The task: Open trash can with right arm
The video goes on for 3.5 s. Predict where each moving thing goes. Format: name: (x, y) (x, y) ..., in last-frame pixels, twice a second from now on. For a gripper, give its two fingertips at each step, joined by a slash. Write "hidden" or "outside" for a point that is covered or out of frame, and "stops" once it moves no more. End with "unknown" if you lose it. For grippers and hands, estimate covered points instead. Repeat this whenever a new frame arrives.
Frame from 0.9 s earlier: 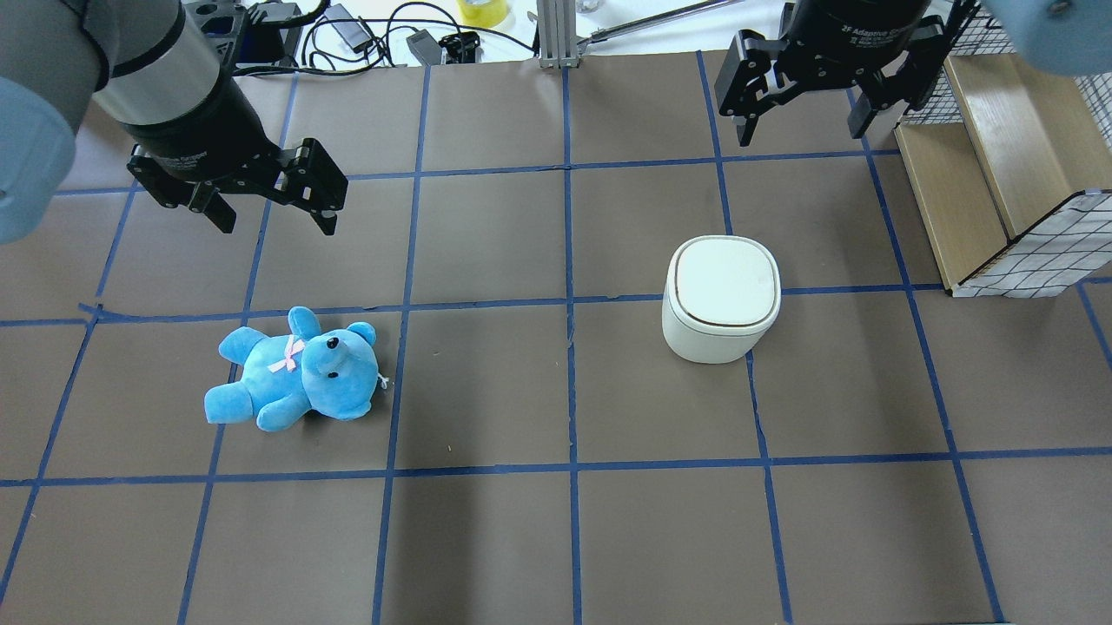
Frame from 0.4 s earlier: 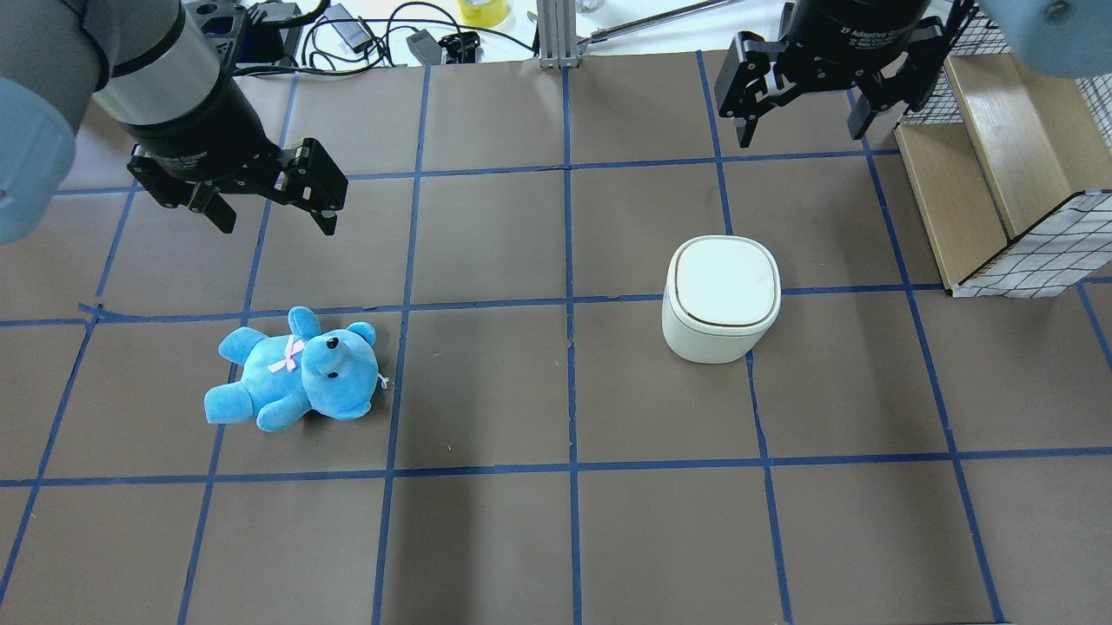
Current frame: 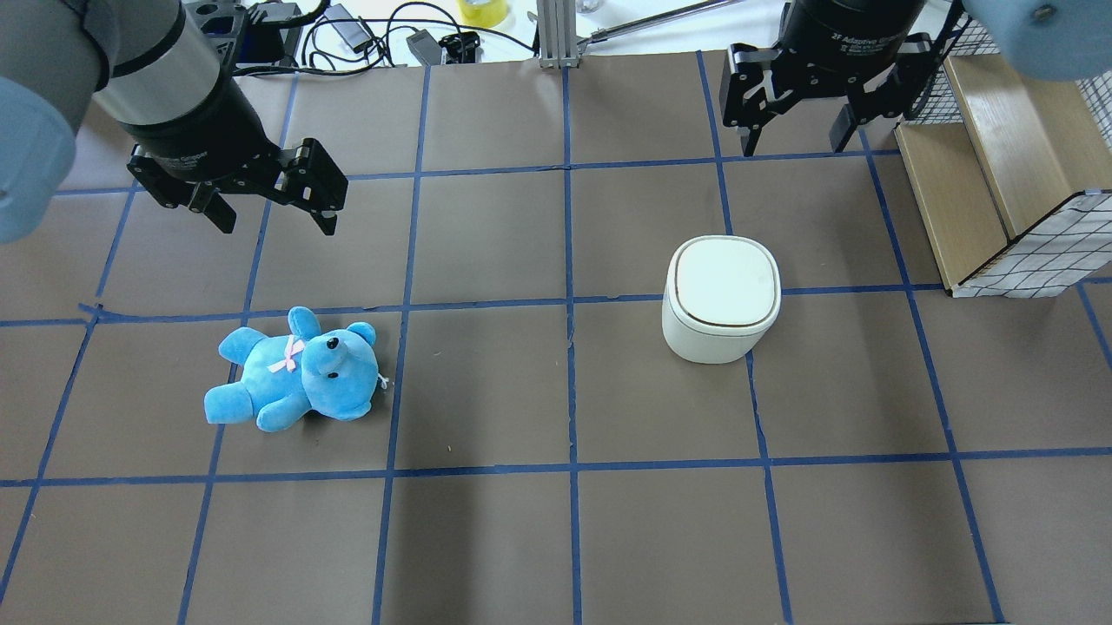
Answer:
robot's right gripper: (744, 148)/(837, 144) (731, 190)/(743, 190) (716, 248)/(716, 248) (732, 266)/(732, 266) (731, 282)/(731, 282) (734, 265)/(736, 265) (734, 161)/(799, 163) (737, 110)/(843, 111)

